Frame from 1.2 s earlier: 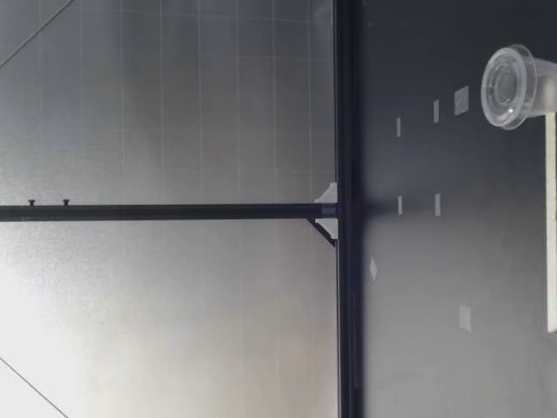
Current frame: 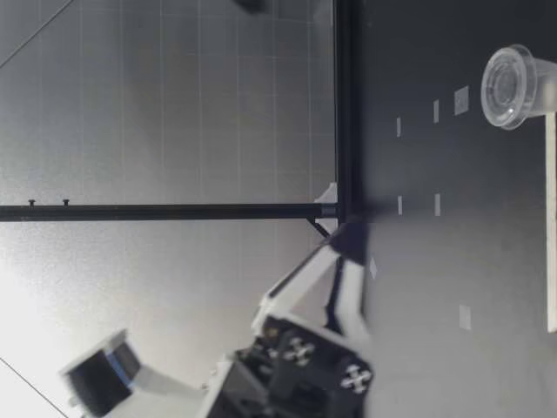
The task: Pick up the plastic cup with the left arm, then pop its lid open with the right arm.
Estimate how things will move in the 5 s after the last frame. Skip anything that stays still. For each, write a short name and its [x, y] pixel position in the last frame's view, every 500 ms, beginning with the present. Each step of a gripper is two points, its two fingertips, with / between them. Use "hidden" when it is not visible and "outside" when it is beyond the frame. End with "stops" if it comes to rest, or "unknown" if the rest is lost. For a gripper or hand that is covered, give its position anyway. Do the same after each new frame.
clear plastic cup: [527, 88] [527, 88] [527, 88] [527, 89] [525, 91] [526, 90] [527, 89] [450, 101] [330, 134] [171, 203] [211, 168]
clear plastic lid: [507, 87] [507, 87] [507, 87] [507, 87] [506, 88] [512, 79] [519, 70] [441, 84] [317, 121] [150, 196] [208, 168]
left gripper: [363, 219]/[351, 219] [476, 186]/[445, 192] [531, 149]/[493, 159] [550, 125]/[511, 138] [555, 104]/[519, 123] [555, 95]/[520, 114] [555, 86]/[521, 106] [483, 98]/[449, 114] [363, 129]/[338, 140] [190, 193]/[192, 198] [233, 156]/[228, 167]
right gripper: [260, 10]/[250, 12] [396, 61]/[386, 67] [458, 64]/[447, 72] [485, 62]/[473, 70] [505, 64]/[490, 71] [519, 62]/[503, 69] [532, 60]/[517, 67] [428, 44]/[413, 45] [321, 28]/[306, 24] outside [170, 94]/[259, 112]

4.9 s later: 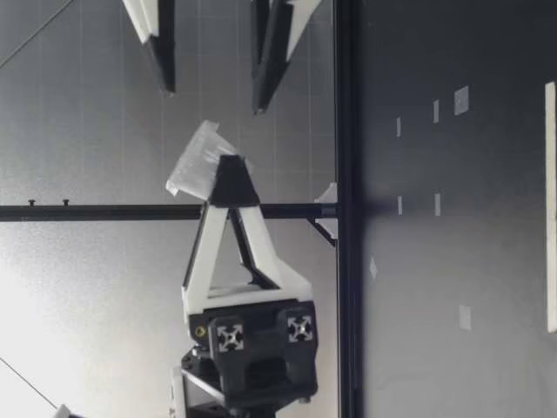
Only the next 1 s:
clear plastic cup: [210, 166] [218, 176] [225, 183]
clear plastic lid: [191, 158] [278, 208] [348, 248]
left gripper: [231, 156]/[226, 166] [241, 158]/[234, 169] [248, 160]/[239, 171]

